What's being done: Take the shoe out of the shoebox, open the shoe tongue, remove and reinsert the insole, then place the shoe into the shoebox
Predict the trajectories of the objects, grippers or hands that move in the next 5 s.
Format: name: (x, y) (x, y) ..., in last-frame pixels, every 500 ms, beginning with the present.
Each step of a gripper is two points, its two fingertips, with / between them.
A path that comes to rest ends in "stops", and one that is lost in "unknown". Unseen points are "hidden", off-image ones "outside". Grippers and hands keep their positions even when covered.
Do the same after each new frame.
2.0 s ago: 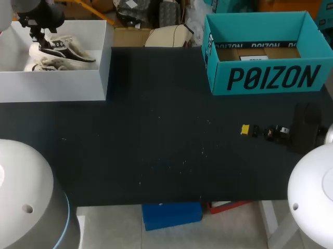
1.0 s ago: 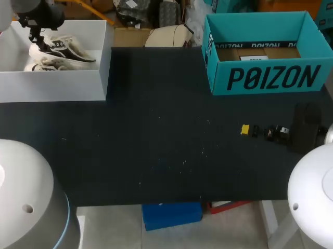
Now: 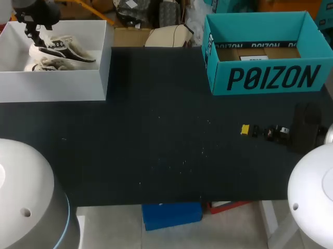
black and cream sneaker: (62, 53) (62, 53) (62, 53) (62, 53) (62, 51) (62, 49) (59, 43) (55, 44) (55, 46) (55, 46) (59, 49)
robot's left gripper: (50, 29)/(45, 46) (58, 33)/(55, 40) (62, 38)/(57, 44) (64, 46)/(59, 51) (64, 52)/(61, 55) (62, 47)/(62, 47) (59, 39)/(58, 39) (58, 43)/(58, 44) (57, 43)/(57, 44) (57, 45)/(57, 46) (64, 52)/(64, 52)

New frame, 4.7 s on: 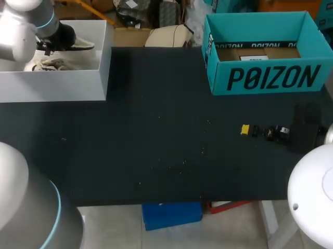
black and cream sneaker: (57, 48) (60, 50) (63, 52) stops
robot's left gripper: (60, 47)/(60, 47) (64, 48)/(62, 54) (60, 40)/(58, 43) (62, 36)/(56, 49) (59, 36)/(53, 45) (45, 24)/(37, 37) (36, 27)/(28, 42) (44, 30)/(35, 45) (51, 36)/(44, 47) (58, 41)/(52, 49) (59, 48)/(55, 52)

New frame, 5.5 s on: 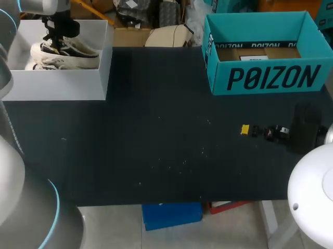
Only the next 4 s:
robot's left gripper: (60, 52)/(60, 52) (59, 48)/(58, 49) (60, 52)/(59, 52) (60, 47)/(60, 48) (62, 55)/(62, 55) (61, 52)/(61, 52) (62, 49)/(58, 56) (60, 31)/(49, 45) (55, 29)/(45, 43)

